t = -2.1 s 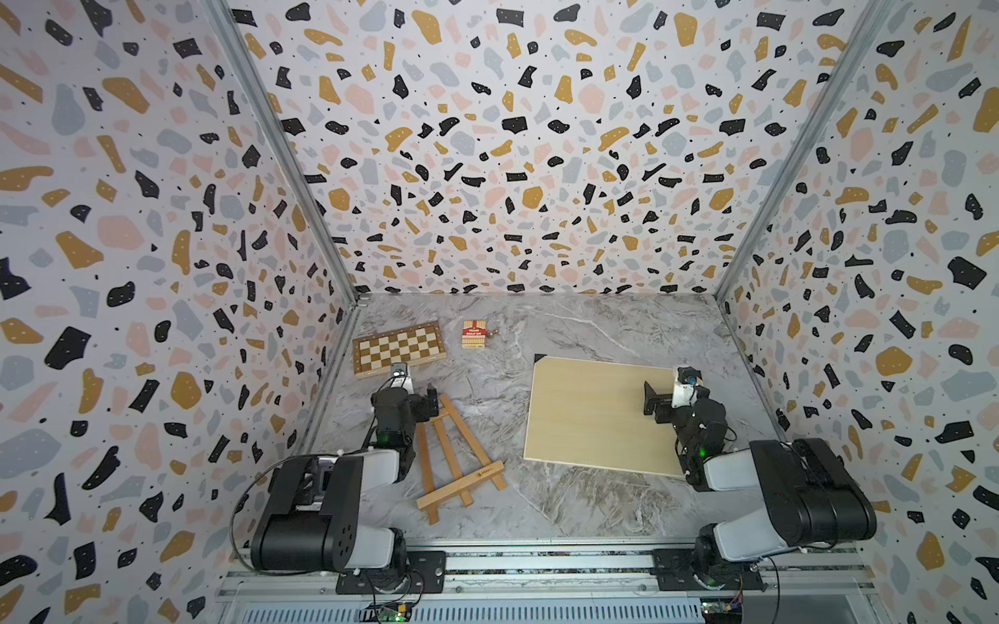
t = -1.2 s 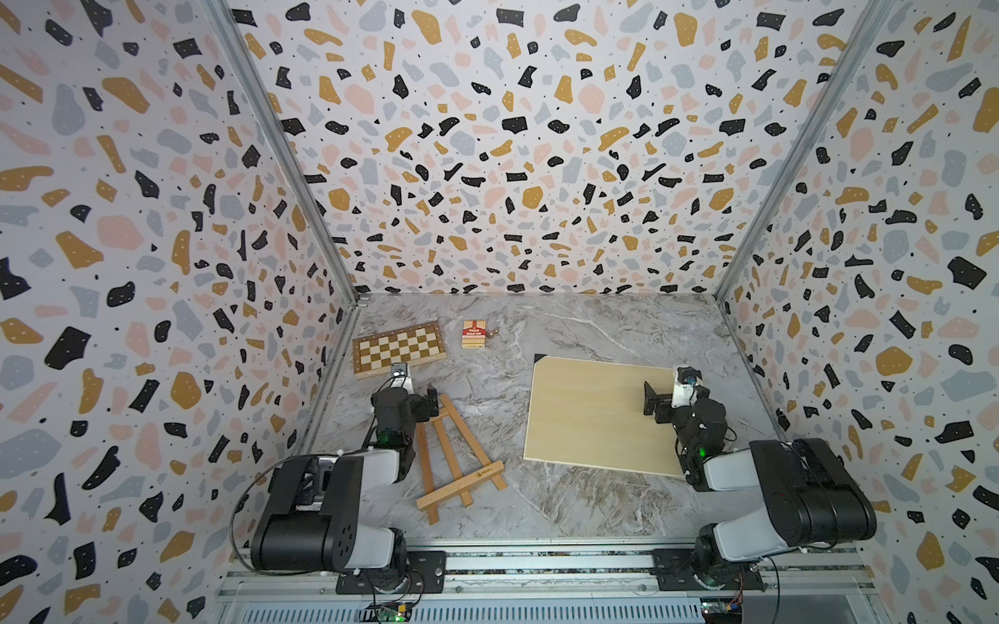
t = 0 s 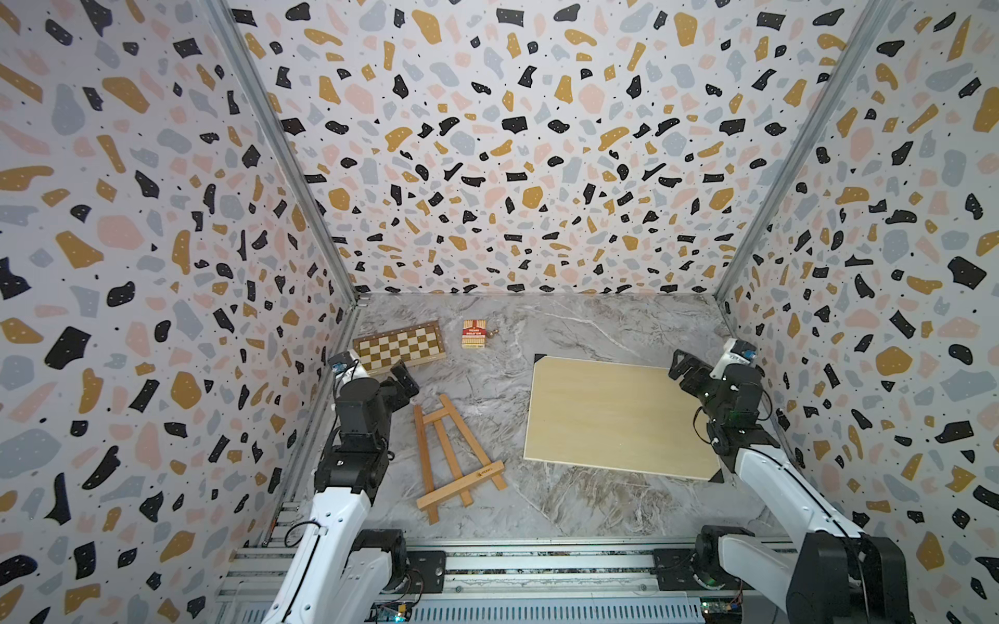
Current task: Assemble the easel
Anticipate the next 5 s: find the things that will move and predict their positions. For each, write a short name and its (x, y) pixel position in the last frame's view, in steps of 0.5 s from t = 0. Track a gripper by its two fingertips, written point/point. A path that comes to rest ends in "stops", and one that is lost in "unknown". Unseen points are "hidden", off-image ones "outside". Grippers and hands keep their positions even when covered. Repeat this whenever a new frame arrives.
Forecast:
small wooden easel: (453, 457) (453, 457) (453, 457) (453, 458) (453, 459) (467, 451) (517, 405) (565, 374) (569, 388) (567, 391) (563, 394)
left gripper: (401, 363)/(393, 370) (425, 403)/(422, 411) (444, 433)/(450, 448) (436, 432)/(444, 450) (429, 432)/(437, 451) (427, 427)/(436, 444) (440, 404)/(445, 422) (495, 393)/(485, 419) (541, 392)/(526, 418) (555, 392)/(545, 419) (555, 392)/(544, 416)
right gripper: (677, 351)/(670, 374) (565, 403)/(574, 427) (500, 443)/(512, 465) (458, 440)/(469, 461) (450, 432)/(464, 451) (465, 423)/(478, 444) (529, 390)/(540, 416) (571, 362)/(593, 391) (570, 367)/(596, 397) (566, 370)/(594, 400) (564, 372)/(593, 403)

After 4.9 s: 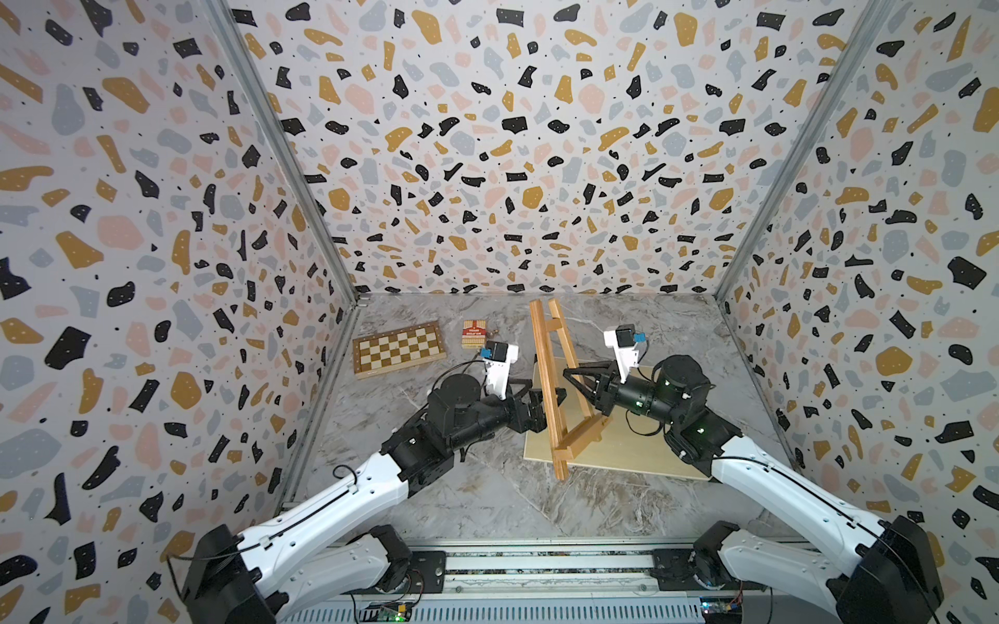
small wooden easel: (564, 393) (562, 395) (562, 396) (570, 361) (594, 324) (599, 311) (589, 310) (590, 310) (585, 310) stops
left gripper: (564, 392)/(548, 415) (539, 388)/(534, 415) (532, 381)/(527, 408) (517, 373)/(514, 399) (518, 368)/(518, 395) (520, 360)/(520, 388) (521, 354)/(523, 384) stops
right gripper: (564, 371)/(593, 402) (565, 376)/(594, 405) (568, 379)/(596, 408) (587, 353)/(604, 382) (609, 337)/(618, 355) (611, 327)/(619, 341) (602, 324)/(612, 337) (604, 324)/(613, 337) (597, 324)/(607, 337) (587, 324)/(598, 335) (587, 325)/(594, 340)

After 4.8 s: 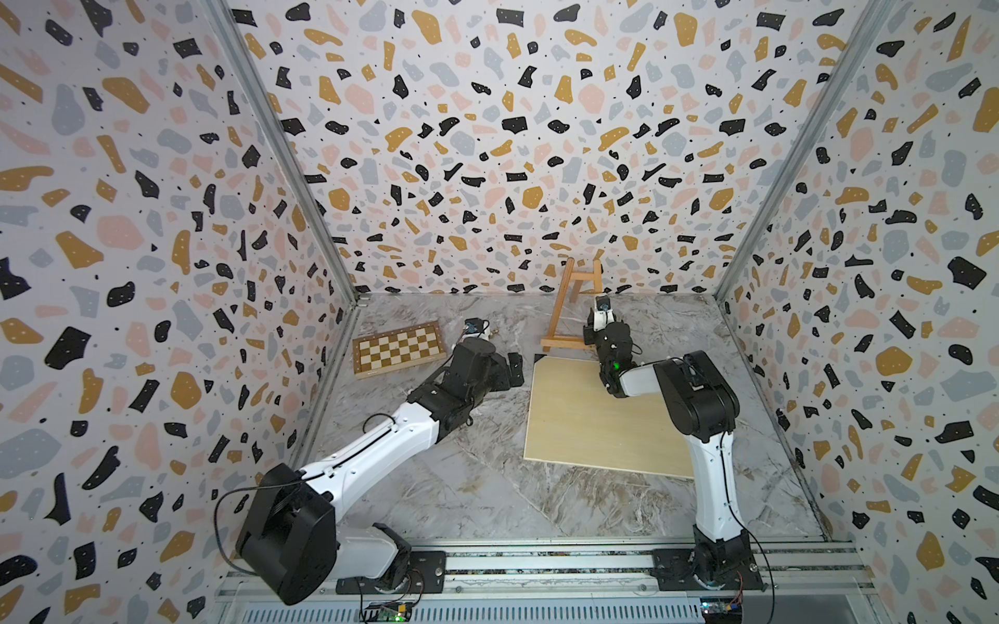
light wooden board with black corners: (620, 417) (620, 417) (620, 417) (620, 417) (620, 417) (612, 419) (580, 427) (547, 432) (545, 432) (540, 436) (534, 441)
left gripper: (521, 354)/(523, 384) (523, 349)/(524, 379) (539, 354)/(537, 382) (548, 367)/(551, 391) (553, 377)/(561, 399) (544, 387)/(554, 408) (509, 402)/(520, 423) (476, 403)/(487, 425) (472, 397)/(483, 419) (468, 396)/(478, 417) (464, 395)/(473, 417)
right gripper: (585, 324)/(596, 337) (589, 326)/(592, 343) (645, 322)/(638, 342) (680, 368)/(685, 385) (693, 406)/(711, 421) (679, 407)/(698, 423) (642, 418)/(661, 431) (608, 429)/(626, 438) (607, 426)/(627, 434) (606, 434)/(628, 442) (604, 442)/(629, 452)

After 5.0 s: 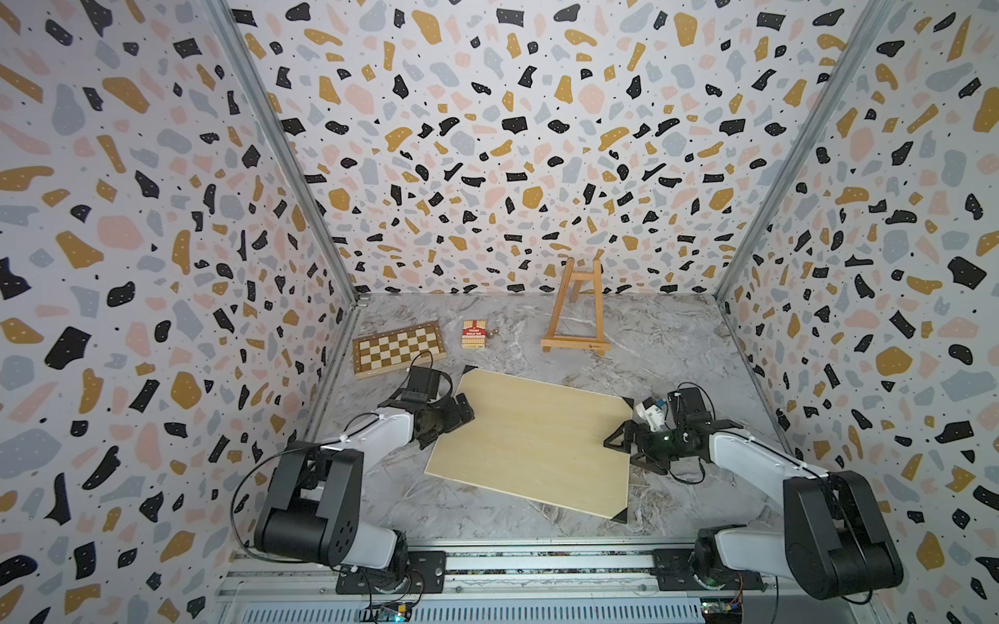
light wooden board with black corners: (534, 441) (531, 443) (524, 435) (522, 440) (534, 452) (545, 457) (547, 457) (548, 456) (549, 452) stops
left gripper: (464, 395)/(473, 417) (462, 393)/(471, 415) (453, 391)/(464, 413) (451, 392)/(462, 414) (461, 399)/(472, 420) (469, 406)/(481, 425) (469, 409)/(482, 428) (468, 411)/(482, 431) (466, 415)/(481, 435) (466, 421)/(483, 441) (466, 425)/(483, 446)
right gripper: (604, 443)/(629, 452) (601, 446)/(626, 456) (599, 433)/(621, 447) (595, 440)/(619, 452) (602, 456)/(626, 463) (615, 468)/(637, 473) (613, 487)/(636, 492) (609, 500)/(633, 507) (605, 482)/(630, 498) (609, 473)/(636, 489) (618, 479)/(641, 487)

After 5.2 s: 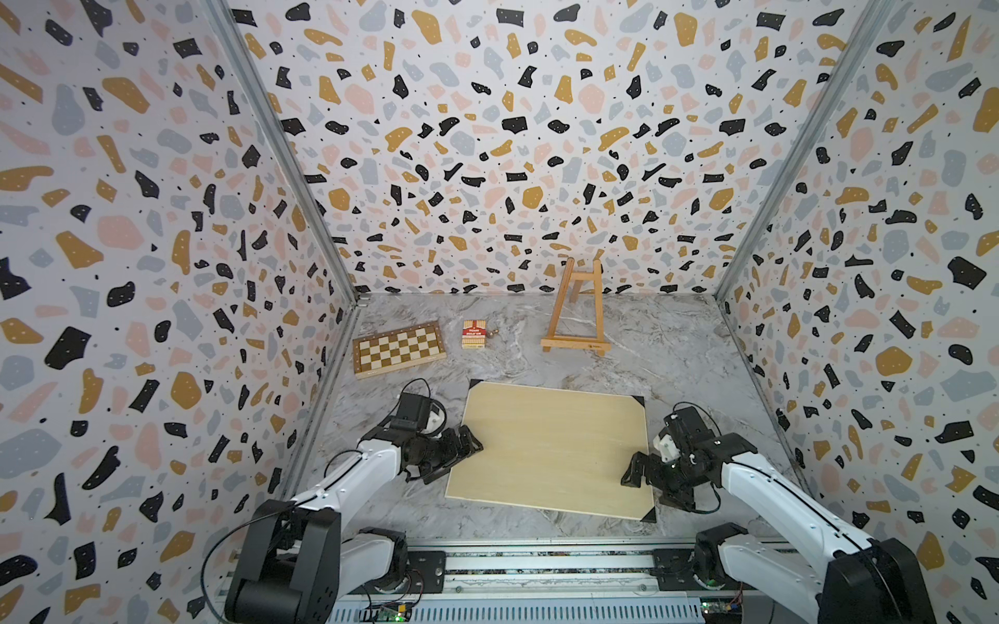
light wooden board with black corners: (553, 449) (548, 448) (526, 438) (514, 431) (518, 431) (530, 431) (535, 424) (540, 417) (545, 410) (547, 404) (549, 399)
left gripper: (465, 426)/(482, 448) (460, 424)/(478, 446) (448, 418)/(459, 441) (440, 418)/(451, 443) (439, 420)/(452, 443) (443, 418)/(457, 437) (451, 408)/(455, 429) (459, 398)/(452, 421) (464, 388)/(450, 415) (466, 381)/(450, 412) (470, 377)/(453, 407)
right gripper: (621, 482)/(642, 487) (613, 488)/(637, 495) (601, 473)/(624, 493) (593, 459)/(613, 477) (594, 458)/(617, 477) (604, 456)/(629, 476) (605, 460)/(631, 476) stops

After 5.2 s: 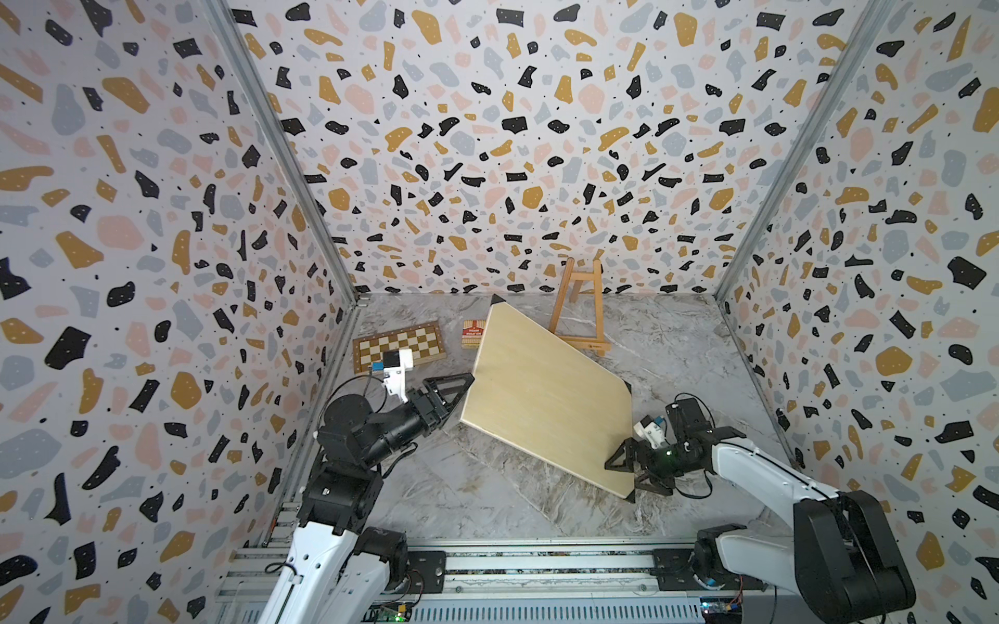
light wooden board with black corners: (549, 396) (520, 421) (515, 420) (515, 420) (519, 420) (524, 427) (527, 439) (526, 457) (541, 464) stops
left gripper: (473, 376)/(456, 406) (510, 424)/(495, 443) (474, 401)/(464, 420) (434, 379)/(445, 401) (438, 385)/(449, 405) (442, 394)/(453, 413) (444, 407)/(455, 427) (442, 426)/(454, 449) (452, 433)/(464, 453) stops
right gripper: (604, 465)/(632, 476) (595, 460)/(619, 476) (595, 452)/(620, 466) (586, 449)/(611, 460) (580, 447)/(606, 459) (589, 453)/(613, 469) (596, 466)/(619, 483) (595, 488)/(623, 501) (607, 498)/(634, 505) (608, 513)/(635, 516) (606, 518)/(634, 519)

